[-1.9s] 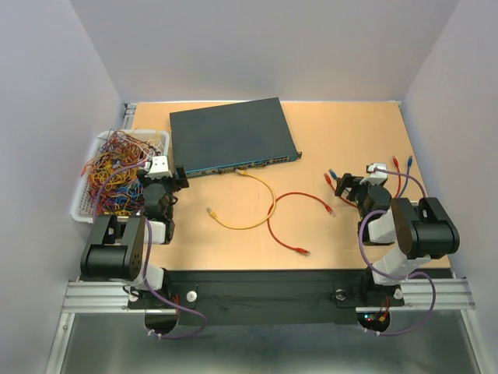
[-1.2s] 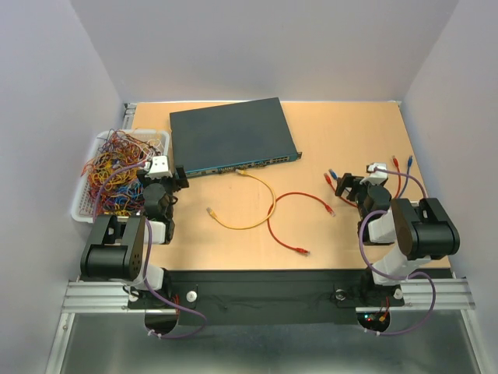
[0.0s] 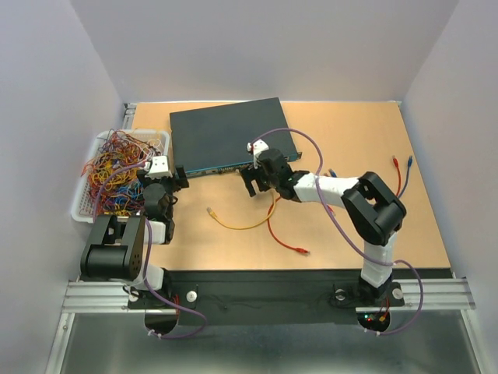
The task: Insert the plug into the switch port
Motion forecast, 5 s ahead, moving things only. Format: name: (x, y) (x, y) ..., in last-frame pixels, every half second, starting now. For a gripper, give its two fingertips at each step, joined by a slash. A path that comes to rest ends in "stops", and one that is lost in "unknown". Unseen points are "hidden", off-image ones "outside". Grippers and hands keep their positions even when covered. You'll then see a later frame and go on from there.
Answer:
yellow ethernet cable: (249, 206) (249, 206) (240, 206) (239, 211) (245, 214) (252, 224) (252, 240) (249, 232) (250, 226) stops
robot's left gripper: (154, 168)/(179, 165) (154, 168)/(179, 165) (149, 167)/(174, 162) (140, 154)/(166, 149) (150, 132)/(177, 126) (219, 144)/(241, 151) (219, 148)/(237, 155) (225, 153)/(238, 159) (233, 159)/(242, 163) (241, 163)/(241, 163) (242, 164)/(242, 164)
robot's right gripper: (247, 184)/(265, 174) (246, 179)/(260, 170) (250, 175)/(250, 175) (257, 185)/(257, 185) (259, 182)/(259, 182) (252, 185)/(252, 185) (245, 196)/(245, 196) (243, 187)/(243, 187) (243, 182)/(243, 182) (242, 185)/(248, 176) (248, 171)/(253, 164)

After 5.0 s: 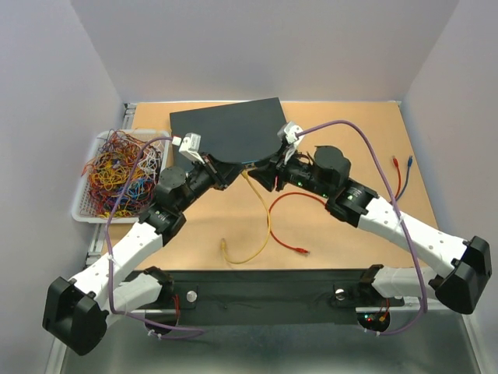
yellow ethernet cable: (251, 224) (254, 224) (255, 224) (260, 230) (265, 215) (268, 203) (269, 197) (269, 193) (268, 191) stops
robot's left gripper: (243, 164)/(243, 164) (245, 164)/(245, 164) (245, 164)/(246, 164) (235, 156)/(252, 153) (222, 101)/(233, 95) (220, 101)/(232, 93) (179, 134)/(202, 129) (176, 147)/(203, 142) (173, 145)/(200, 140) (169, 145)/(196, 140) (167, 145)/(194, 140)
robot's right gripper: (247, 171)/(252, 165) (244, 177)/(248, 173) (245, 175)/(246, 174) (260, 182)/(260, 182) (294, 179)/(295, 179) (284, 179)/(285, 179) (289, 168)/(290, 168) (287, 170)/(288, 170) (286, 167)/(287, 167) stops

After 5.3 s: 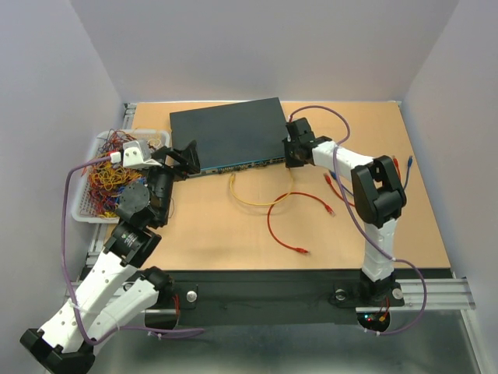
yellow ethernet cable: (267, 187) (266, 186) (267, 182) (268, 179) (268, 182) (268, 182) (268, 182) (268, 182) (268, 175) (268, 167) (268, 181)
red ethernet cable: (291, 218) (291, 218) (291, 218) (291, 218) (291, 218) (291, 218) (292, 218) (289, 210) (280, 194) (269, 189) (254, 194)
robot's left gripper: (166, 146)/(193, 140) (165, 147)/(192, 141) (165, 147)/(193, 141) (165, 147)/(193, 141) (168, 147)/(196, 141) (200, 146)/(226, 146) (200, 147)/(226, 150) (202, 150)/(228, 152) (216, 147)/(241, 154) (240, 128)/(262, 146) (244, 137)/(263, 160)
robot's right gripper: (289, 164)/(289, 164) (289, 163)/(289, 163) (289, 157)/(290, 157) (289, 153)/(292, 152) (296, 134)/(312, 133) (311, 184)/(328, 187) (320, 203)/(337, 207) (323, 203)/(325, 203) (314, 203)/(315, 203) (302, 169)/(303, 168) (283, 173)/(284, 173)

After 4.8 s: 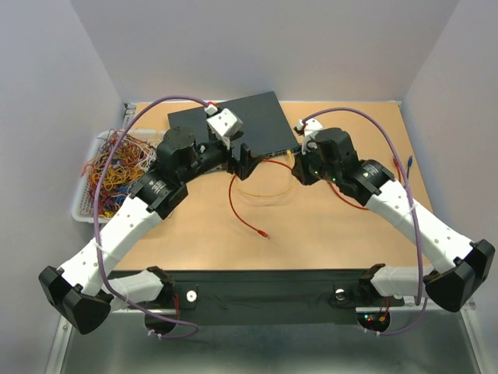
red ethernet cable: (258, 190) (247, 199) (247, 199) (258, 200) (260, 192) (269, 191) (268, 189) (271, 189) (273, 186) (281, 188) (289, 195)
robot's left gripper: (244, 133)/(265, 155) (245, 142)/(263, 164) (253, 156)/(266, 176) (263, 174)/(263, 174) (247, 156)/(247, 156) (246, 162)/(246, 162) (246, 166)/(246, 166) (249, 167)/(249, 167) (253, 161)/(253, 161) (257, 162)/(263, 163) (238, 159)/(266, 168)
robot's right gripper: (292, 171)/(293, 170) (277, 176)/(277, 176) (277, 176)/(277, 175) (281, 167)/(282, 166) (285, 145)/(294, 146) (260, 139)/(267, 142) (252, 141)/(259, 144) (247, 139)/(252, 141) (248, 145)/(250, 146) (253, 146)/(253, 146) (262, 164)/(262, 164)

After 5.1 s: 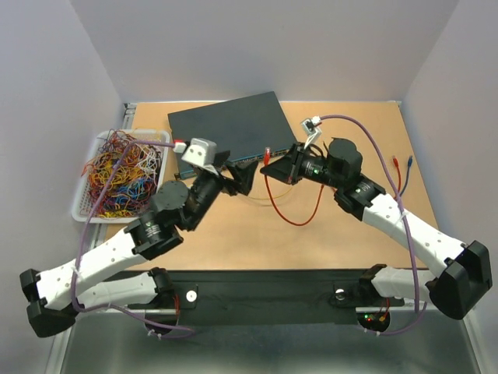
red ethernet cable: (291, 197) (281, 197) (284, 198) (284, 197) (285, 197) (283, 194) (278, 187) (278, 183) (279, 181) (280, 180) (295, 170)
robot's left gripper: (231, 150)/(257, 159) (255, 148)/(266, 163) (262, 163)/(266, 169) (266, 167)/(267, 167) (264, 165)/(267, 169) (265, 166)/(265, 166) (256, 158)/(256, 158) (257, 154)/(257, 154) (258, 154)/(258, 154) (260, 154)/(260, 154) (253, 153)/(264, 152)
robot's right gripper: (259, 172)/(259, 172) (257, 189)/(257, 189) (257, 190)/(257, 190) (257, 188)/(257, 188) (258, 189)/(258, 189) (258, 188)/(258, 188) (265, 165)/(271, 159) (255, 171)/(261, 167) (257, 165)/(261, 163) (257, 165)/(259, 164) (260, 162)/(260, 161)

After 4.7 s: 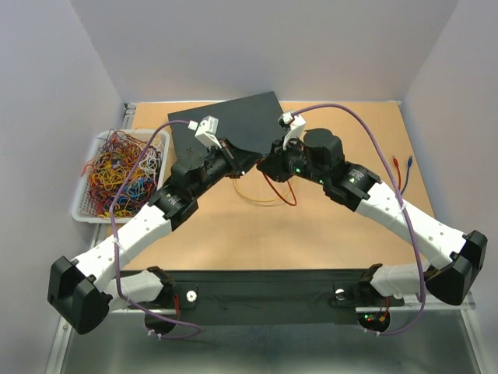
red ethernet cable: (280, 179) (306, 164) (327, 158) (324, 181) (314, 179) (310, 175) stops
robot's left gripper: (260, 154)/(260, 154) (235, 143)/(256, 142) (190, 143)/(218, 142) (172, 151)/(202, 150) (172, 154)/(200, 155) (170, 153)/(199, 154) stops
robot's right gripper: (258, 164)/(259, 163) (267, 154)/(268, 154) (310, 126)/(312, 126) (297, 160)/(298, 160) (283, 165)/(284, 165) (280, 156)/(281, 156) (282, 162)/(283, 162) (282, 161)/(283, 161) (284, 158)/(284, 158) stops

